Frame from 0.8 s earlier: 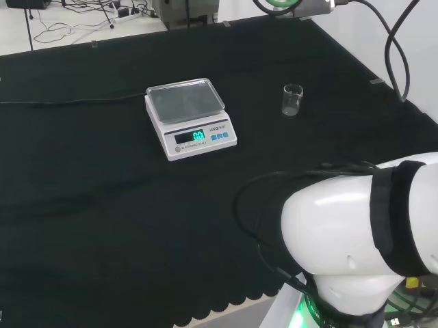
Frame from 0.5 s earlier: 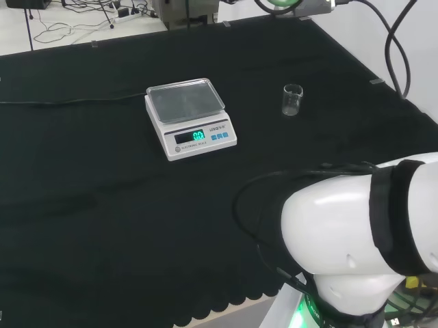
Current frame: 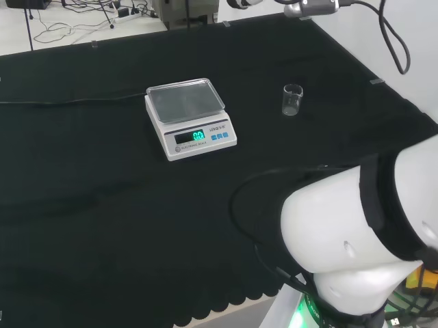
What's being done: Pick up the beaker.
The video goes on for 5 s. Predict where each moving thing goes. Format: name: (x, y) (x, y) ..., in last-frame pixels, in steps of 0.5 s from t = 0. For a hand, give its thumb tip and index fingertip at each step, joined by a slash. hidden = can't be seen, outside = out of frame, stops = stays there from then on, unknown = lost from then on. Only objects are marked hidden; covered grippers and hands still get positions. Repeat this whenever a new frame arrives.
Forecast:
white and black robot hand: (229, 3)/(255, 0) (245, 17)/(267, 4) (257, 25)/(278, 9) (265, 34)/(286, 17) (268, 55)/(292, 36) (271, 68)/(297, 51) (273, 79)/(301, 62) (274, 86)/(303, 70) (275, 94)/(304, 79) (279, 99)/(305, 86) (284, 101)/(303, 92)

